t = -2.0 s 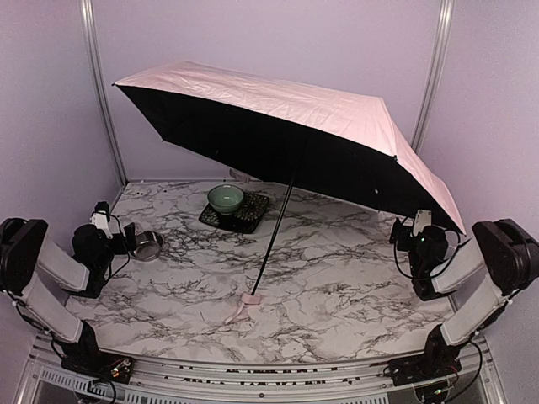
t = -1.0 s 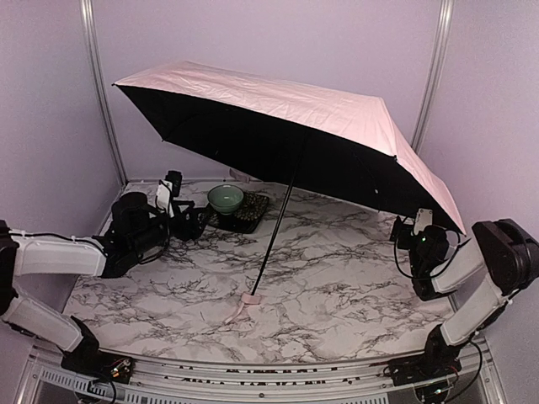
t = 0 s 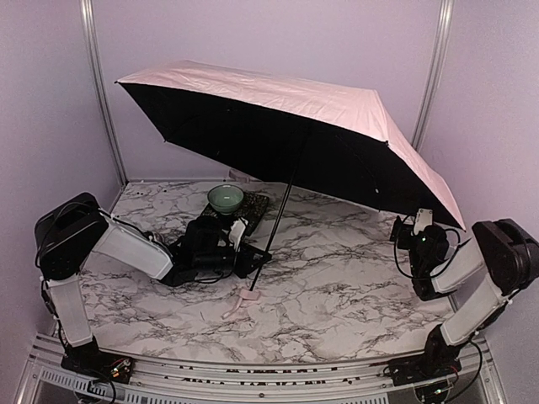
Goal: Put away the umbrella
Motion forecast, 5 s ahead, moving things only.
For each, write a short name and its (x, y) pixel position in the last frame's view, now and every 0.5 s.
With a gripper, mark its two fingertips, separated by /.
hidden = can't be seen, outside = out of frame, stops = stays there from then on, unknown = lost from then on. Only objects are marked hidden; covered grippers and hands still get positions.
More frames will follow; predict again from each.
pink and black umbrella: (296, 145) (280, 136) (243, 117) (244, 96) (265, 105) (271, 112) (275, 113) (275, 113) (271, 113) (277, 106) (275, 111)
robot's left gripper: (269, 256)/(270, 257) (268, 252)/(269, 252) (257, 244)/(258, 244) (240, 217)/(242, 217) (252, 237)/(254, 238) (254, 245)/(256, 246) (253, 244)/(254, 245) (253, 244)/(254, 245) (252, 245)/(255, 246) (254, 233)/(274, 249) (272, 246)/(273, 247)
robot's right gripper: (398, 217)/(428, 221) (351, 189)/(382, 182) (308, 187)/(334, 185) (346, 217)/(374, 219) (296, 183)/(318, 178) (261, 154)/(276, 153) (271, 150)/(287, 152) (267, 155)/(276, 156) (265, 155)/(267, 155) (258, 154)/(258, 154) (258, 150)/(258, 149)

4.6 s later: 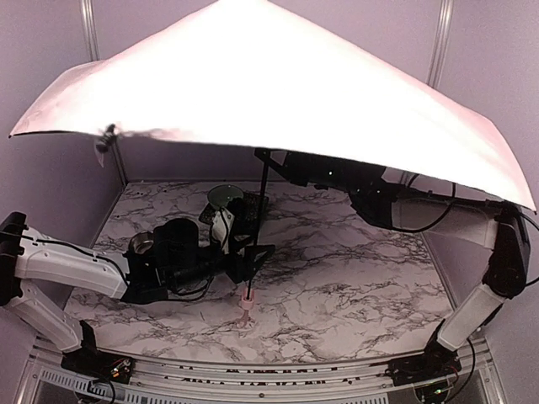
pink and black umbrella: (271, 106) (276, 112) (281, 117) (282, 116) (281, 115) (281, 115) (283, 114) (286, 113) (293, 111) (295, 108) (297, 105)
robot's left gripper: (257, 234)/(273, 247) (274, 249)/(274, 250) (279, 261)/(280, 262) (282, 266)/(283, 266) (283, 266)/(284, 267) (283, 266)/(284, 267) (284, 266)/(284, 266) (284, 266)/(285, 267) (285, 268)/(286, 268) (292, 270)/(292, 271) (291, 267)/(292, 268)
robot's right gripper: (256, 151)/(257, 151) (260, 147)/(262, 145) (288, 111)/(296, 119) (288, 115)/(295, 125) (290, 111)/(295, 118) (287, 113)/(291, 119) (287, 115)/(288, 118) (290, 116)/(292, 119) (293, 117)/(295, 119) (291, 119)/(294, 120) (287, 134)/(289, 134)

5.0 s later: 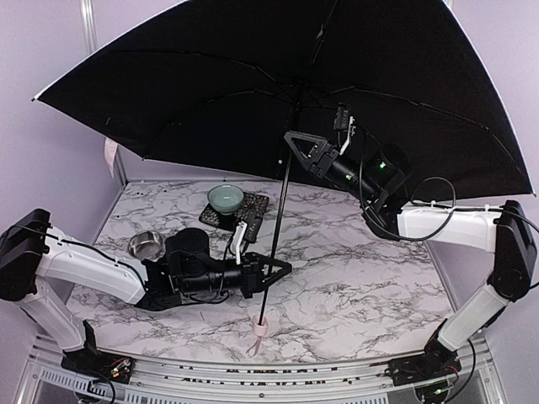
pink and black umbrella: (297, 105) (292, 102) (287, 99) (284, 98) (284, 98) (286, 100) (284, 102) (280, 107) (276, 123) (275, 139) (281, 129)
robot's left gripper: (291, 267)/(291, 268) (290, 268)/(290, 268) (292, 263)/(293, 264) (292, 262)/(293, 262) (293, 262)/(293, 263) (293, 265)/(294, 265) (294, 261)/(294, 261) (292, 263)/(293, 263) (280, 270)/(281, 270) (274, 269)/(275, 269) (263, 244)/(264, 245)
robot's right gripper: (287, 134)/(289, 134) (290, 129)/(294, 132) (289, 117)/(295, 124) (308, 106)/(313, 114) (287, 105)/(293, 112) (284, 106)/(287, 110) (285, 108)/(286, 110) (284, 114)/(286, 115) (286, 132)/(289, 133) (272, 152)/(277, 152) (256, 184)/(261, 184)

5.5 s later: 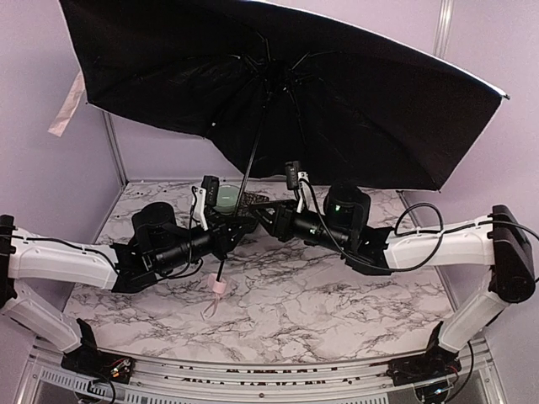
pink and black umbrella: (281, 101) (268, 121) (269, 133) (270, 138) (271, 140) (263, 167) (263, 193) (270, 187) (279, 170) (292, 169) (284, 186)
robot's left gripper: (252, 219)/(253, 220) (250, 234)/(251, 235) (253, 245)/(254, 245) (256, 246)/(257, 246) (256, 245)/(257, 246) (261, 249)/(262, 250) (259, 256)/(259, 257) (265, 261)/(265, 262) (264, 242)/(265, 242) (262, 242)/(262, 243) (267, 225)/(267, 226)
robot's right gripper: (251, 207)/(258, 206) (261, 138)/(281, 141) (271, 138)/(288, 142) (269, 130)/(282, 135) (265, 133)/(271, 135) (261, 130)/(266, 130) (260, 141)/(265, 140) (260, 156)/(267, 154) (251, 181)/(258, 177) (254, 189)/(262, 186) (247, 223)/(255, 218)

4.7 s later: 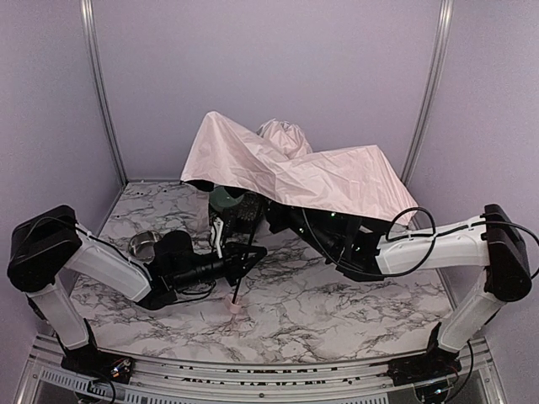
pink and black umbrella: (294, 175) (277, 194) (265, 185) (258, 178) (257, 173) (256, 170) (274, 163) (327, 144) (328, 162) (283, 201) (269, 219)
robot's left gripper: (264, 247)/(265, 247) (263, 218)/(264, 219) (257, 216)/(258, 216) (258, 215)/(259, 215) (257, 209)/(257, 210) (265, 216)/(265, 217) (273, 226)/(277, 232) (247, 253)/(253, 270) (202, 186)/(212, 206) (235, 180)/(245, 192) (241, 201)/(242, 202)
robot's right gripper: (255, 194)/(263, 192) (246, 225)/(254, 220) (259, 209)/(268, 202) (234, 203)/(251, 189) (232, 188)/(251, 179) (234, 187)/(241, 183) (251, 193)/(256, 189) (310, 145)/(316, 143) (315, 164)/(320, 158) (248, 238)/(250, 231) (246, 248)/(249, 234)

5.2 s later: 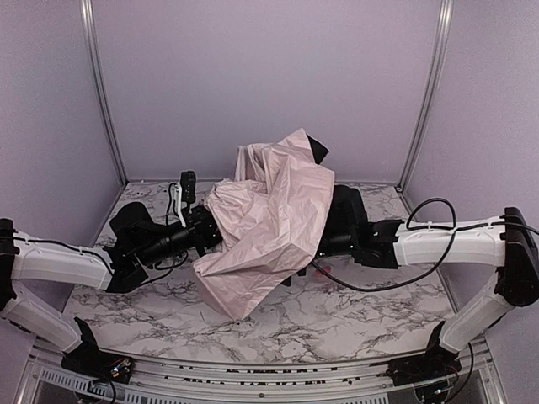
pink and black umbrella: (264, 226) (244, 231) (247, 259) (243, 281) (258, 279) (272, 259) (279, 240) (270, 241) (267, 247) (260, 256) (261, 263)
robot's left gripper: (236, 211)/(238, 213) (216, 212)/(217, 214) (229, 242)/(229, 245) (252, 255)/(251, 259) (251, 233)/(254, 254) (222, 204)/(233, 238) (241, 236)/(252, 272) (259, 230)/(270, 262) (265, 258)/(265, 268) (252, 278)/(252, 282) (243, 290)/(242, 294)
robot's right gripper: (252, 269)/(260, 233) (320, 236)/(340, 198) (278, 245)/(280, 195) (234, 278)/(228, 249) (257, 263)/(257, 246) (281, 239)/(283, 229) (286, 215)/(291, 208) (260, 255)/(261, 241) (255, 267)/(257, 222) (302, 276)/(299, 224) (321, 252)/(320, 205)

